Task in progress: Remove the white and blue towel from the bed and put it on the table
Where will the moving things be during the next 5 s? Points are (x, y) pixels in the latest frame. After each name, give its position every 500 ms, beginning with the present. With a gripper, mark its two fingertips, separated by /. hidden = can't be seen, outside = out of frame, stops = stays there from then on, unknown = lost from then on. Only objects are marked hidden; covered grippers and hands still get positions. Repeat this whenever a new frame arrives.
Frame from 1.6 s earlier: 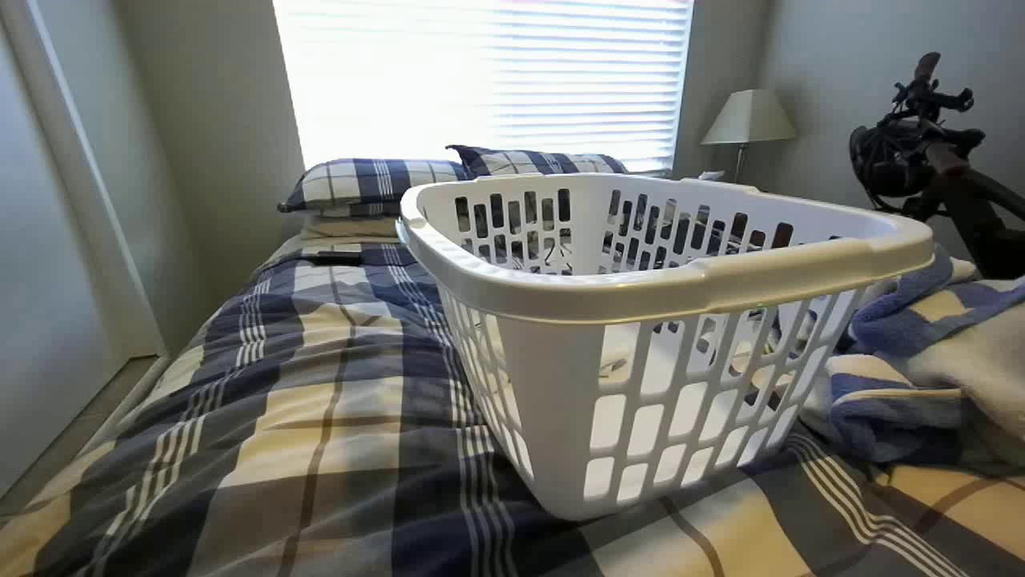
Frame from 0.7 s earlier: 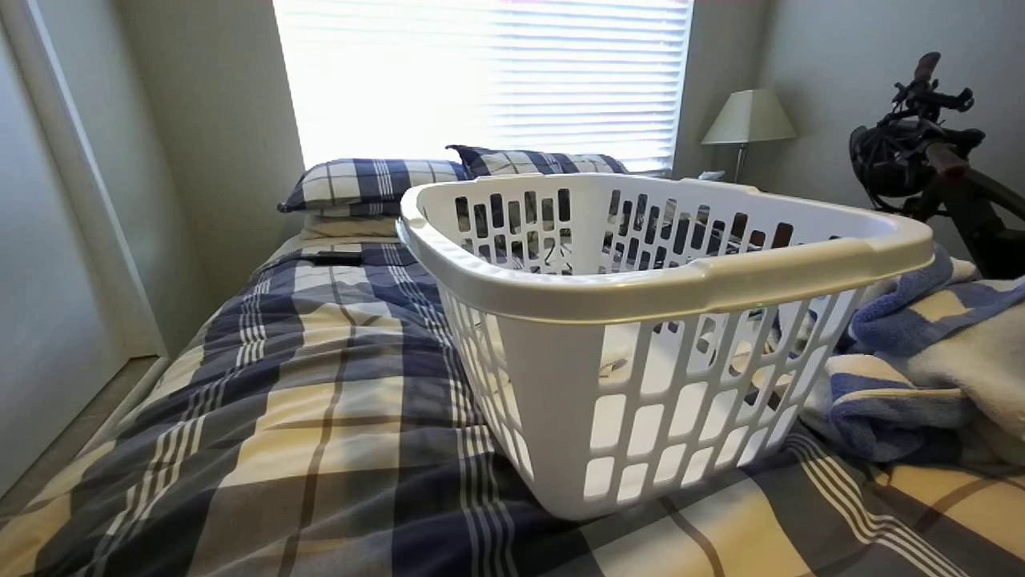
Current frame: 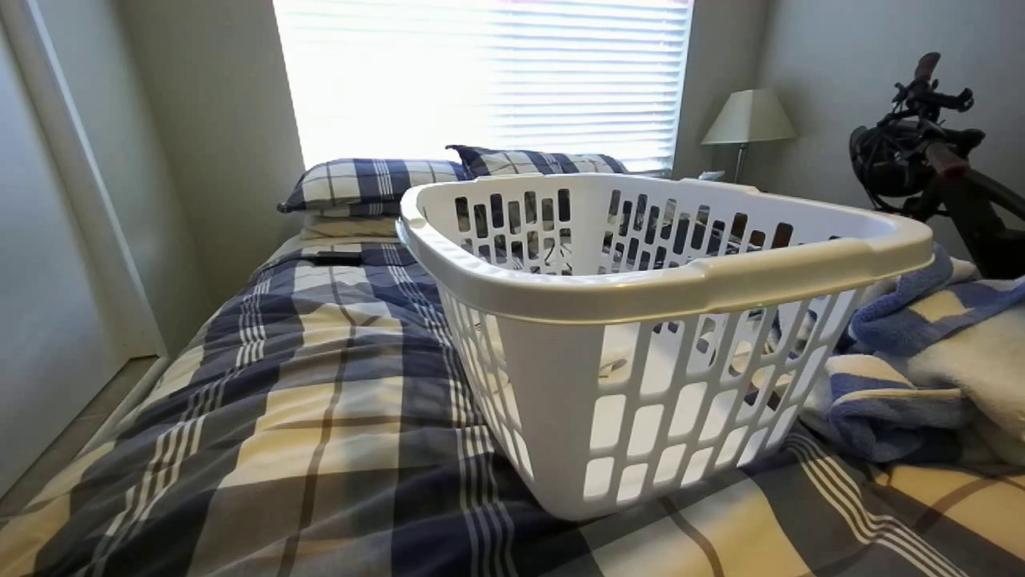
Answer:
white and blue striped towel: (905, 353) (905, 353) (905, 353) (905, 353) (905, 353) (905, 353) (905, 353) (905, 353) (904, 350) (898, 316) (887, 240)
gripper: outside outside outside outside outside outside outside/(973, 222) (951, 251)/(913, 253) (921, 265)/(916, 265) (899, 185)/(897, 186) (881, 1)/(878, 2)

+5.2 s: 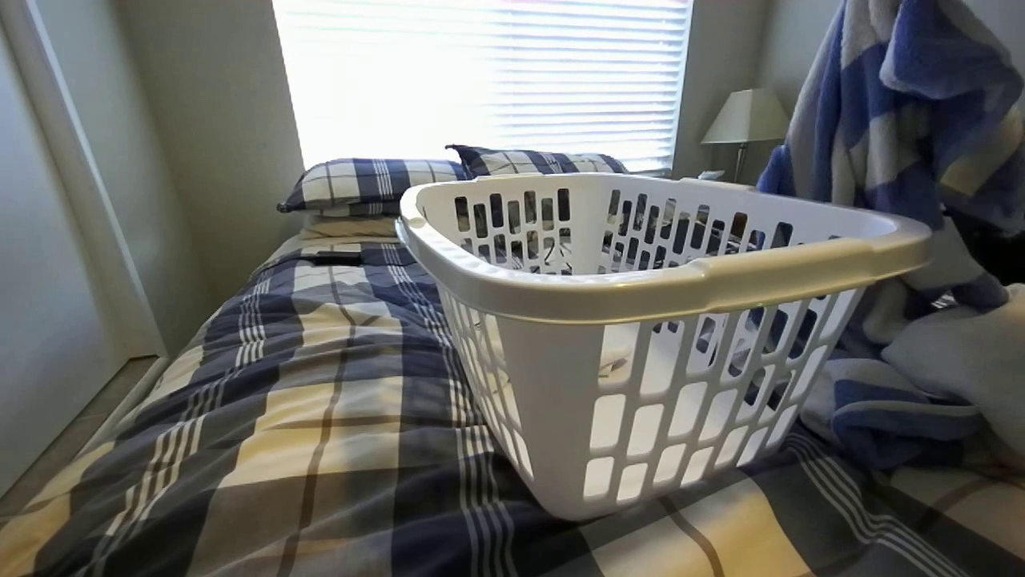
white and blue striped towel: (881, 216) (876, 211) (849, 200) (803, 206) (757, 212) (729, 236) (758, 297) (764, 308) stops
plain white towel: (971, 359) (971, 357) (977, 333) (968, 342) (959, 351) (951, 357) stops
gripper: outside outside outside outside outside outside (561, 1)/(536, 9) outside outside outside outside

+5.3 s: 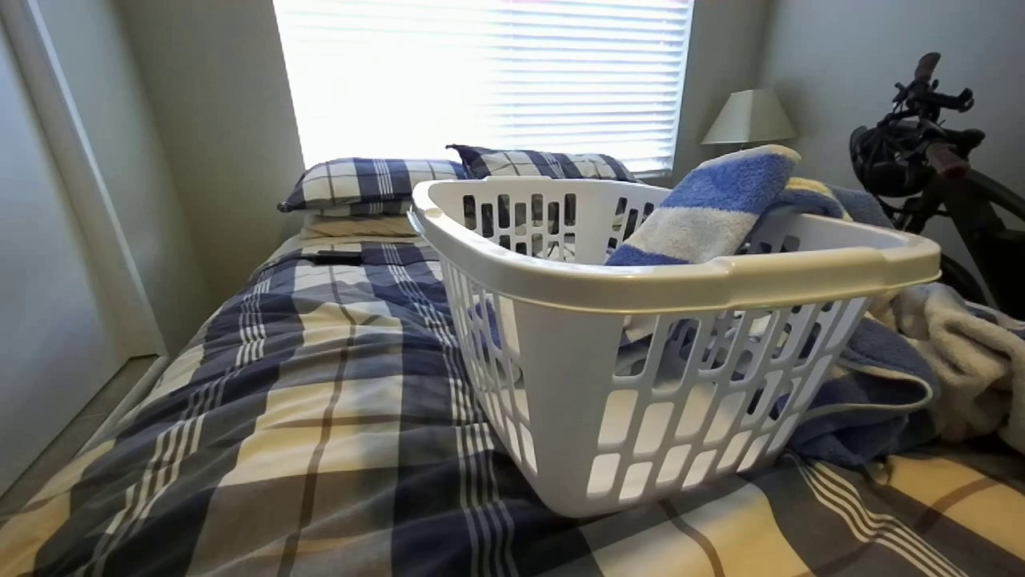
white and blue striped towel: (764, 308) (764, 308) (764, 308) (764, 308) (764, 308) (764, 308) (764, 308) (764, 308) (764, 308) (768, 288) (768, 249)
gripper: outside outside outside outside (967, 214)/outside (921, 233)/(999, 255) (884, 245)/(943, 273) (843, 273)/(891, 300) (814, 307)/(842, 322) (833, 257)/(842, 259) (859, 92)/(869, 91)

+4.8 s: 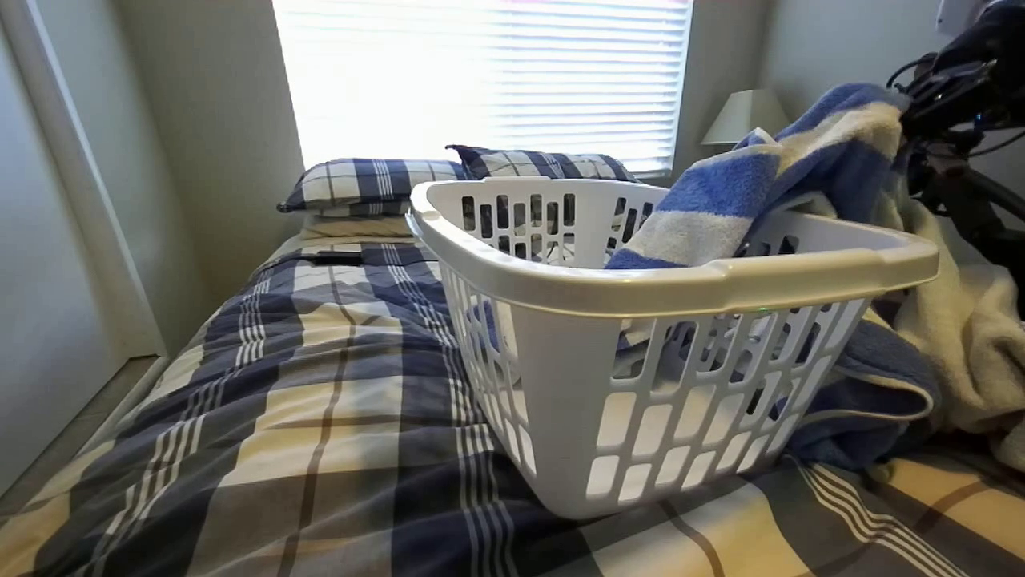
white and blue striped towel: (772, 269) (760, 220) (717, 199) (711, 200) (705, 202) (687, 232) (688, 265) (699, 279) (710, 290) (721, 300) (721, 300)
plain white towel: (955, 329) (938, 379) (935, 391) stops
gripper: (852, 169)/(861, 169) outside outside outside outside (612, 33)/(621, 40) (622, 134)/(633, 141) (613, 126)/(648, 150) (659, 17)/(713, 51) outside outside

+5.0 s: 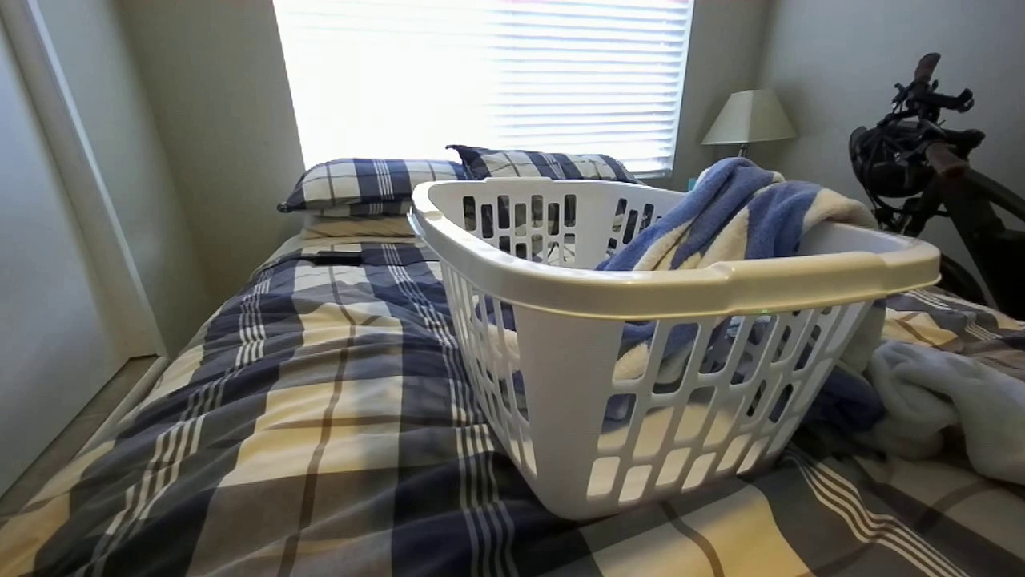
white and blue striped towel: (721, 300) (721, 300) (721, 300) (721, 300) (721, 300) (721, 299) (721, 298) (721, 297) (733, 284) (743, 230) (702, 182)
plain white towel: (932, 397) (932, 397) (932, 397) (932, 397) (932, 397) (932, 397) (932, 397) (932, 397) (927, 399) (911, 397) (905, 394)
gripper: outside outside (948, 85)/(1018, 89) (946, 190)/outside (900, 256)/(959, 259) (850, 283)/(890, 288) (811, 312)/(837, 317) (810, 318)/(821, 320) (845, 286)/(852, 286) (852, 146)/(860, 144) outside

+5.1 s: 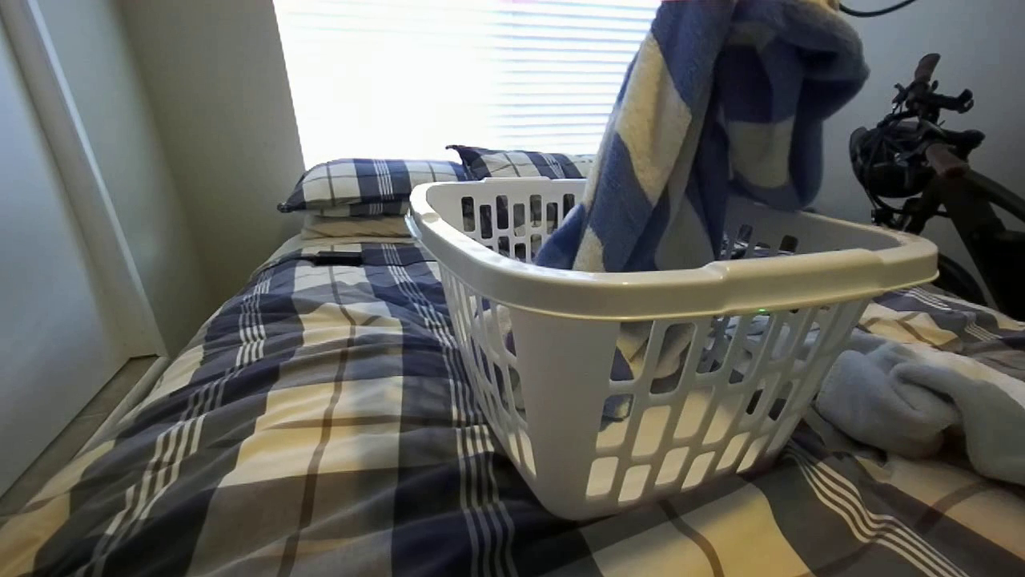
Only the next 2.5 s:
white and blue striped towel: (685, 173) (604, 179) (605, 202) (586, 302) (586, 314) (586, 314)
gripper: outside outside (636, 54)/(653, 53) (668, 55)/(724, 53) outside outside

